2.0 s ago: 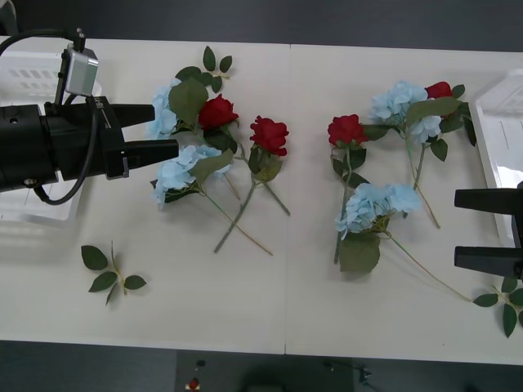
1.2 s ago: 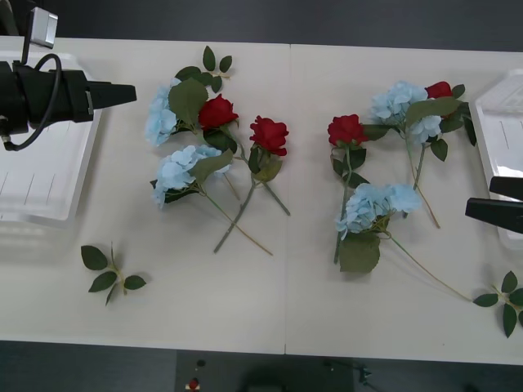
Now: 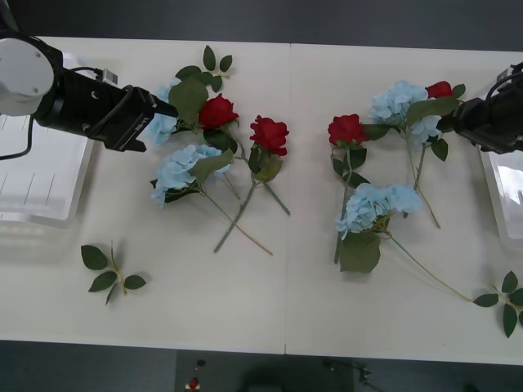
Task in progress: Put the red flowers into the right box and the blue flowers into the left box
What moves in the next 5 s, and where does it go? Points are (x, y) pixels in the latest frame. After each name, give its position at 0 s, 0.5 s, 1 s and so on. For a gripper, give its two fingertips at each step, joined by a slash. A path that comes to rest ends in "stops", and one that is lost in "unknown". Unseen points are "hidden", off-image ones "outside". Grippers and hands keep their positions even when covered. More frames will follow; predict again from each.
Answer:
blue hydrangea: (183, 124) (183, 124) (183, 124) (179, 125) (172, 127) (165, 120) (155, 77) (82, 34) (31, 23) (36, 60) (41, 98)
blue hydrangea: (199, 185) (199, 185) (199, 185) (197, 186) (194, 187) (190, 190) (183, 197) stops
blue hydrangea: (383, 230) (383, 230) (383, 230) (383, 227) (382, 223) (382, 218) stops
blue hydrangea: (410, 129) (410, 129) (410, 129) (407, 125) (402, 118) (397, 114) (394, 120) (386, 126) (380, 130) (378, 131) (376, 132)
red rose: (430, 134) (430, 134) (430, 134) (429, 127) (428, 116) (427, 105) (427, 94) (419, 112) (413, 128) (414, 130) (415, 133)
robot's left gripper: (175, 113)/(148, 143) (171, 94)/(138, 127) (200, 104)/(166, 133) (204, 118)/(174, 145) (190, 127)/(162, 150) (177, 132)/(175, 133) (173, 92)/(172, 93) (72, 18)/(72, 18) outside outside (30, 120)/outside
robot's right gripper: (441, 126)/(480, 146) (415, 131)/(453, 147) (412, 138)/(451, 152) (425, 144)/(440, 149) (432, 146)/(433, 146) (420, 116)/(421, 116) (425, 100)/(425, 101) (416, 93)/(424, 98) (404, 111)/(445, 124) (418, 141)/(462, 151) (397, 141)/(431, 164)

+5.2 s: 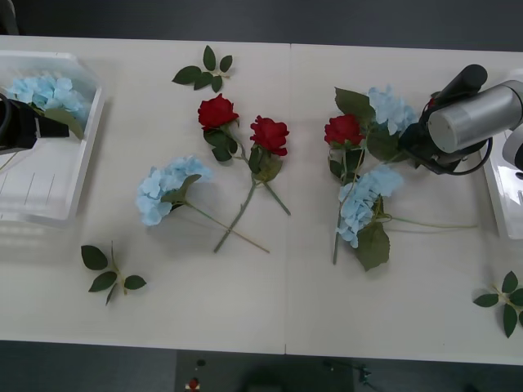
blue hydrangea: (182, 197) (184, 195) (187, 192) (188, 191) (187, 189) (172, 194) (103, 118) (47, 90) (0, 94) (8, 131) (8, 132)
blue hydrangea: (382, 215) (387, 224) (392, 233) (395, 238) stops
red rose: (415, 134) (424, 109) (432, 84) (437, 69) hidden hidden hidden hidden hidden hidden hidden
robot's left gripper: (61, 130)/(17, 139) (118, 153)/(60, 167) (197, 189)/(147, 209) (215, 195)/(171, 213) (193, 191)/(155, 203) (178, 193)/(176, 194) (113, 125)/(112, 125) outside outside (12, 97)/outside (101, 117)/(48, 115)
robot's right gripper: (400, 148)/(430, 167) (412, 158)/(413, 158) (401, 126)/(402, 126) (472, 89)/(472, 89) outside outside outside (485, 173)/(521, 165) (487, 242)/(513, 210) (439, 284)/(458, 244) (407, 264)/(427, 227)

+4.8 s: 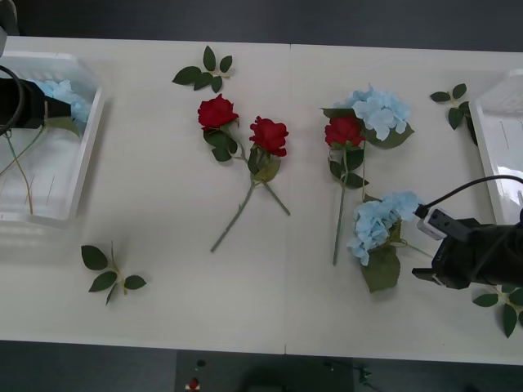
blue hydrangea: (395, 238) (395, 238) (398, 234) (413, 213) (385, 179) (345, 142) (311, 112) (304, 114) (296, 116) (291, 116) (290, 114)
robot's left gripper: (65, 110)/(15, 109) (170, 131)/(119, 133) (222, 127)/(179, 134) (231, 129)/(191, 135) (230, 137)/(194, 142) (186, 121)/(147, 121) (157, 155)/(138, 131) (268, 199)/(262, 178) (285, 226)/(287, 208) (344, 204)/(335, 191) (349, 196)/(349, 196)
robot's right gripper: (416, 270)/(436, 232) (405, 258)/(418, 233) (408, 242)/(408, 241) (414, 232)/(414, 232) (389, 200)/(389, 200) (334, 158)/(334, 158) (303, 134)/(303, 134) (293, 145)/(293, 145) (286, 143)/(286, 143) stops

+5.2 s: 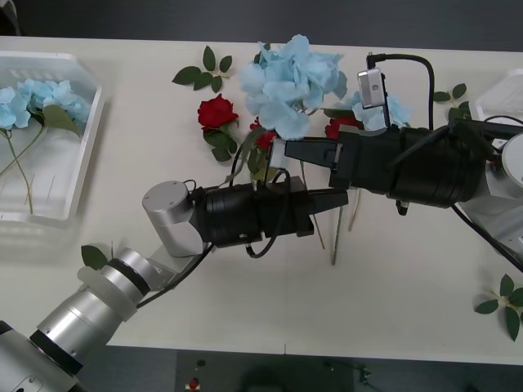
blue hydrangea: (290, 113) (198, 80) (93, 51) hidden hidden (11, 98) stops
blue hydrangea: (369, 134) (369, 134) (369, 134) (369, 134) (365, 133) (359, 132) (374, 121) (413, 91) (450, 61) (396, 77) (346, 99)
red rose: (345, 167) (345, 167) (345, 167) (345, 167) (342, 168) (338, 171) (338, 174) (332, 173) stops
robot's left gripper: (348, 195)/(348, 195) (272, 155)/(272, 155) (99, 112)/(99, 112) outside outside (16, 97)/outside (161, 126)/(118, 130) (229, 139)/(184, 142) (253, 142)/(214, 152) (245, 149)/(208, 158) (209, 140)/(169, 144)
robot's right gripper: (285, 144)/(287, 142) (280, 148)/(291, 139) (312, 132)/(334, 139) (393, 138)/(426, 155) (347, 133)/(376, 156) (344, 133)/(362, 146) (353, 135)/(353, 136) (410, 105)/(410, 105) (439, 66)/(439, 67) (383, 90)/(383, 90) (330, 126)/(331, 126)

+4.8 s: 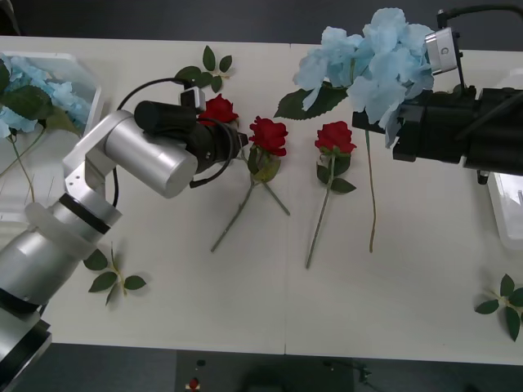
blue hydrangea: (361, 94) (323, 106) (319, 114) (317, 112) (316, 112) (316, 112) (309, 106) (155, 48) (46, 4) (0, 18) (5, 89)
robot's left gripper: (243, 139)/(205, 149) (150, 149)/(121, 138) (215, 198)/(211, 176) (296, 204)/(303, 190) (340, 217)/(338, 204) (369, 216)/(364, 211) (363, 204)/(362, 204) (226, 151)/(226, 151) (84, 85)/(84, 85) outside outside
robot's right gripper: (353, 116)/(353, 116) (318, 131)/(318, 130) (314, 137)/(314, 137) (313, 136)/(313, 136) (312, 136)/(312, 136) (312, 136)/(312, 136) (310, 138)/(314, 131) (303, 147)/(318, 124) (307, 173)/(335, 174) (312, 158)/(352, 172) (307, 166)/(346, 180)

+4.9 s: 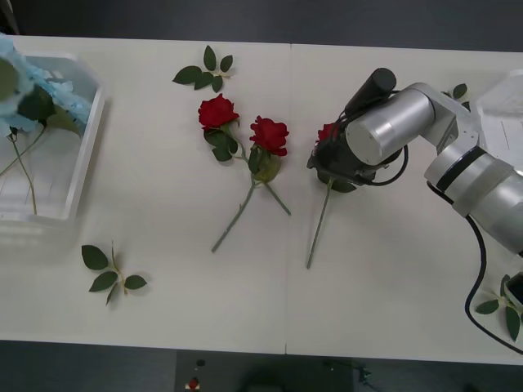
blue hydrangea: (2, 82) (16, 117) (29, 152) (34, 166) stops
red rose: (332, 173) (338, 167) (345, 160) (468, 108) hidden (513, 149) (516, 148) (519, 147) stops
red rose: (231, 142) (231, 142) (231, 142) (231, 142) (231, 142) (231, 142) (214, 151) (196, 160) (166, 195) (159, 208) (159, 208)
red rose: (259, 167) (259, 167) (259, 167) (259, 167) (259, 167) (259, 167) (250, 170) (240, 172) (234, 174) stops
robot's left gripper: outside outside (133, 113)/(88, 121) (225, 131)/(181, 133) (246, 125)/(206, 128) (235, 140)/(195, 140) (229, 154)/(213, 152) (212, 156)/(212, 156) (156, 206)/(156, 206) (167, 196)/(135, 195) (172, 185)/(130, 184)
robot's right gripper: (311, 165)/(350, 178) (311, 171)/(335, 179) (320, 170)/(321, 170) (466, 113)/(467, 113) outside outside (480, 115)/outside (394, 182)/(414, 162) (357, 253)/(361, 193) (361, 256)/(362, 194) (362, 255)/(362, 193)

